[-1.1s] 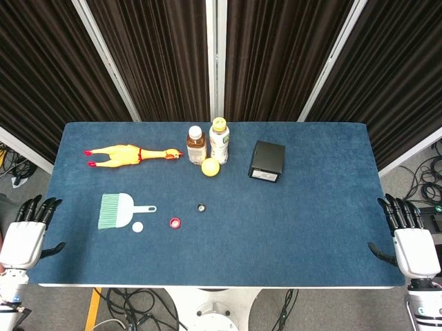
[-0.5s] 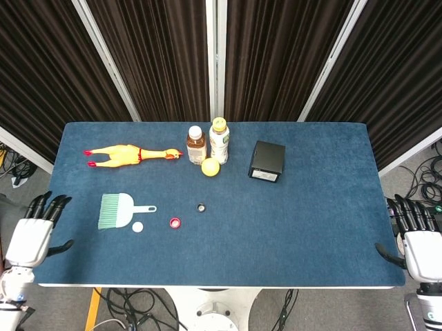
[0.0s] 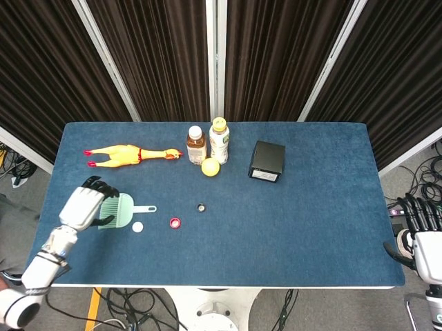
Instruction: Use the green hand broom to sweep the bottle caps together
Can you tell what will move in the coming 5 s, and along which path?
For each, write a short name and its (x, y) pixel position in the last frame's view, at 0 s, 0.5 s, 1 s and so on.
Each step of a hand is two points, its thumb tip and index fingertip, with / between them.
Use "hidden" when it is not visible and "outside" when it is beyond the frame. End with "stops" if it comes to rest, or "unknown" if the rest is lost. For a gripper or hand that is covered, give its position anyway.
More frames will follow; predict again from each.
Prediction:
green hand broom: (122, 210) (122, 210) (122, 210) (122, 210) (120, 210) (114, 214) (131, 223) (153, 220) (186, 215) (211, 212) (175, 200)
white bottle cap: (137, 227) (137, 227) (137, 227) (137, 227) (137, 227) (137, 227) (137, 227) hidden hidden hidden (202, 213)
red bottle cap: (175, 223) (175, 223) (175, 223) (175, 223) (175, 223) (175, 223) (175, 223) (175, 223) hidden hidden (204, 223)
left robot hand: (113, 217)/(118, 194) (132, 215)/(141, 194) (144, 212)/(151, 197) (144, 211)/(151, 198) (139, 210)/(146, 196) (129, 213)/(133, 198) (142, 220)/(144, 205) (165, 216)/(166, 201) (199, 210)/(200, 195) (224, 207)/(226, 192) (188, 197)/(190, 181)
right robot hand: (385, 243)/(399, 199) (386, 242)/(400, 198) (389, 243)/(403, 199) (391, 244)/(406, 199) (391, 244)/(406, 199) (390, 244)/(406, 199) (392, 245)/(407, 200) (395, 246)/(411, 201) (399, 246)/(416, 201) stops

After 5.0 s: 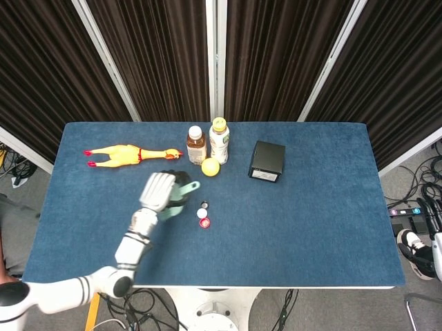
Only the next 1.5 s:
green hand broom: (175, 200) (126, 208) (129, 218) (129, 218)
left robot hand: (188, 197)/(190, 181) (142, 214)/(151, 193) (127, 225)/(134, 189) (64, 228)/(56, 190)
right robot hand: (399, 244)/(418, 199) (392, 244)/(406, 198) (391, 248)/(405, 202) (387, 251)/(403, 207)

